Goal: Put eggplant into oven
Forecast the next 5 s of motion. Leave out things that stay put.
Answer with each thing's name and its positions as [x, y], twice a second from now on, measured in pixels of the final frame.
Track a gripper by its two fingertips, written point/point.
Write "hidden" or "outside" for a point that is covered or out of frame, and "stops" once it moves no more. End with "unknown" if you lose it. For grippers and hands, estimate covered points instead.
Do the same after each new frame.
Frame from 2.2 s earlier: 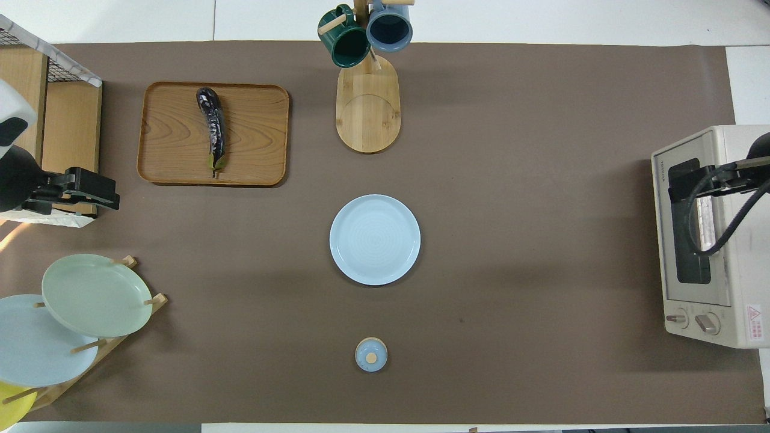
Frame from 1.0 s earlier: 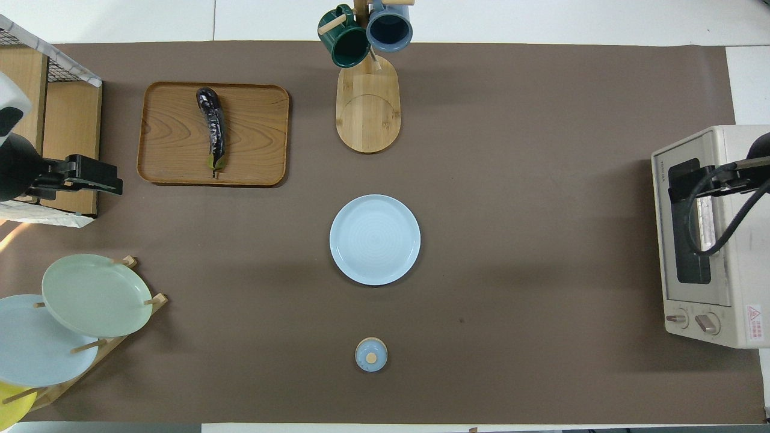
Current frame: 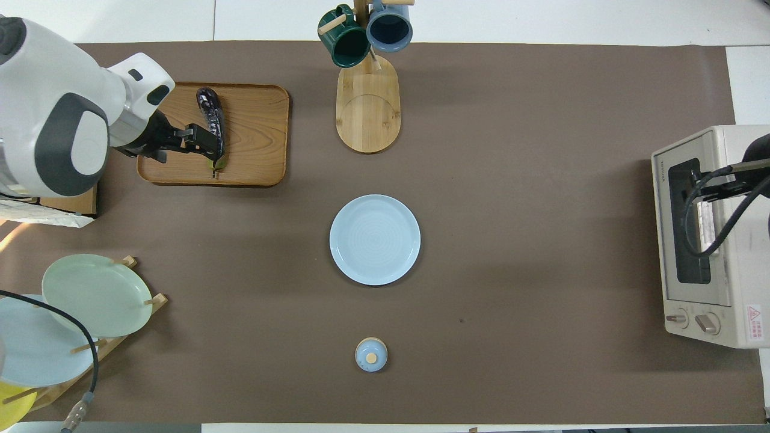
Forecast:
dark purple eggplant: [213, 127] [213, 127] [213, 127] [213, 127] [214, 127] [214, 126] [218, 126] [296, 190] [361, 228] [376, 237] [378, 236]
toaster oven door: [691, 220] [691, 220] [691, 220] [690, 220] [672, 221] [654, 221] [634, 224] [627, 226] stops
robot's left gripper: [211, 152]/[165, 155] [231, 142]/[191, 144] [235, 141]/[195, 141] [234, 145]/[195, 141] [229, 145]/[203, 142] [222, 143]/[209, 142] [226, 145]/[214, 145] [305, 199]/[291, 200] [369, 238]/[355, 239] [389, 255]/[376, 256] [388, 251]/[375, 252]
robot's right gripper: [708, 194]/[688, 197] [709, 203]/[708, 203] [713, 206]/[713, 207] [704, 212]/[704, 212] [694, 212]/[694, 212] [632, 216]/[631, 216] [595, 219]/[594, 219] [580, 221]/[580, 221] [575, 221]/[575, 221] [577, 213]/[574, 213] [595, 220]/[554, 223]

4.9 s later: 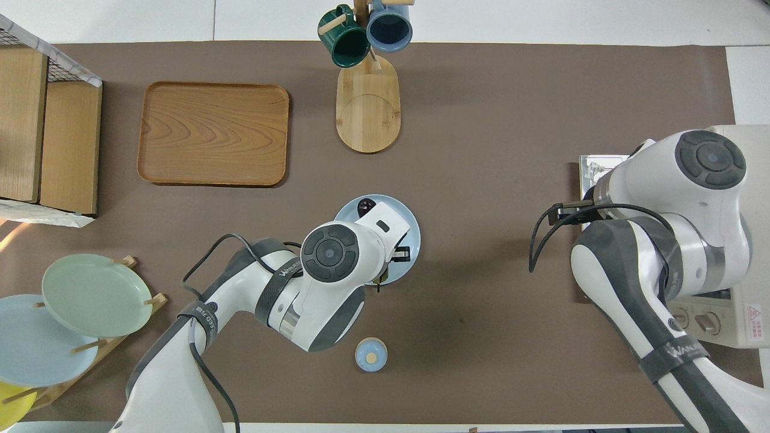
dark purple eggplant: [378, 236] [378, 236] [378, 236] [378, 236] [378, 236] [378, 236] [381, 235] [409, 224] [527, 198] hidden hidden
light blue plate: [375, 239] [375, 239] [375, 239] [375, 239] [375, 239] [375, 239] [378, 238] [405, 227] [518, 204] hidden hidden
robot's left gripper: [388, 252]/[375, 253] [391, 238]/[350, 242] [318, 195]/[271, 200] [218, 168]/[168, 173] [159, 187]/[102, 189] [142, 217]/[83, 217] [124, 203]/[62, 201] [125, 204]/[63, 201] [123, 203]/[60, 200] [110, 201]/[47, 199] [109, 201]/[46, 199]
robot's right gripper: [593, 220]/[557, 222] [579, 217]/[532, 221] [514, 214]/[466, 223] [395, 225]/[346, 236] [350, 240]/[308, 250] [341, 246]/[324, 250] [339, 251]/[333, 252] [361, 235]/[360, 236] [472, 208]/[470, 208] [572, 216]/[571, 217] [632, 216]/[630, 217]

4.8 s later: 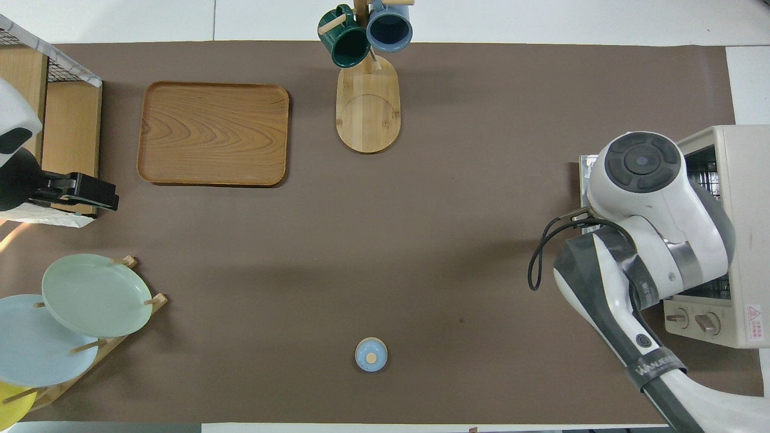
toaster oven door: [624, 226] [624, 226] [624, 226] [624, 226] [624, 226] [624, 226] [624, 226] [624, 226] [624, 226] [627, 225] [655, 222]
robot's left gripper: [110, 201]/[46, 199] [109, 201]/[45, 199] [96, 200]/[31, 200] stops
robot's right gripper: [608, 217]/[607, 217] [645, 221]/[644, 222] [643, 229]/[634, 232] [643, 224]/[627, 229] [572, 212]/[572, 212] [562, 220]/[562, 220] [575, 220]/[574, 220] [577, 221]/[576, 221] [576, 221]/[576, 221] [580, 220]/[580, 220] [629, 212]/[629, 212]

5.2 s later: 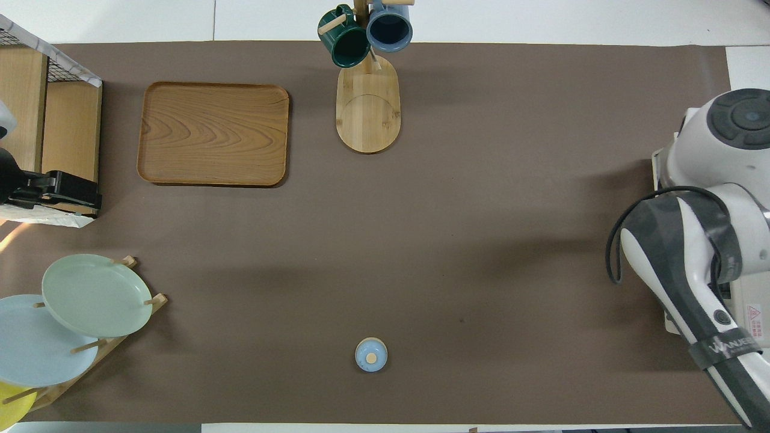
robot's right gripper: [668, 209]/[668, 209] [700, 208]/[699, 209] [701, 209]/[690, 214] [687, 203]/[653, 209] [701, 199]/[646, 209] [710, 190]/[652, 201] [715, 192]/[655, 201] [738, 192]/[675, 199] [740, 192]/[677, 198] [726, 190]/[666, 195] [726, 188]/[665, 194]

